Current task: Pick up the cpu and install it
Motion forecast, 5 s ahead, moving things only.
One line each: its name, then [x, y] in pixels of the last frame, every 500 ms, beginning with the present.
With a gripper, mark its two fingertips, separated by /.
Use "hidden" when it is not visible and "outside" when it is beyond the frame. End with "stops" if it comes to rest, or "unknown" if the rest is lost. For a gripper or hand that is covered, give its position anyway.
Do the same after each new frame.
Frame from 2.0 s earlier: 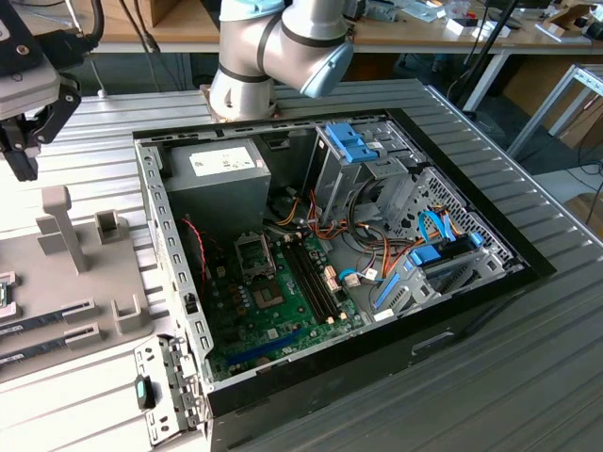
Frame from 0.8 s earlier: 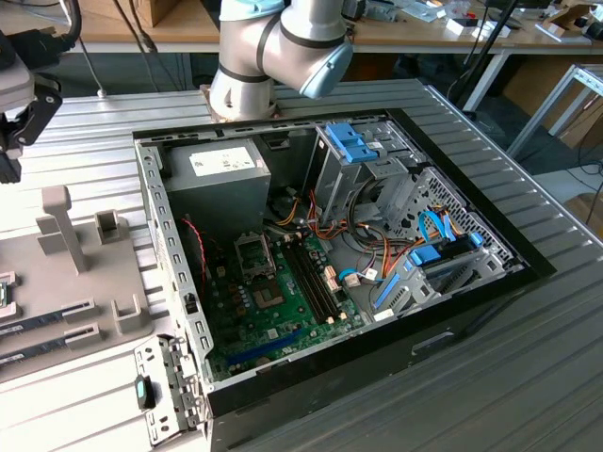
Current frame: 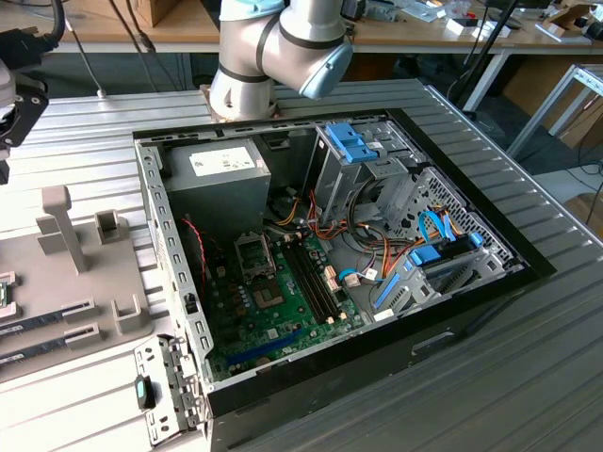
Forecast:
gripper: [0, 176]/outside outside outside outside outside outside outside outside outside outside outside

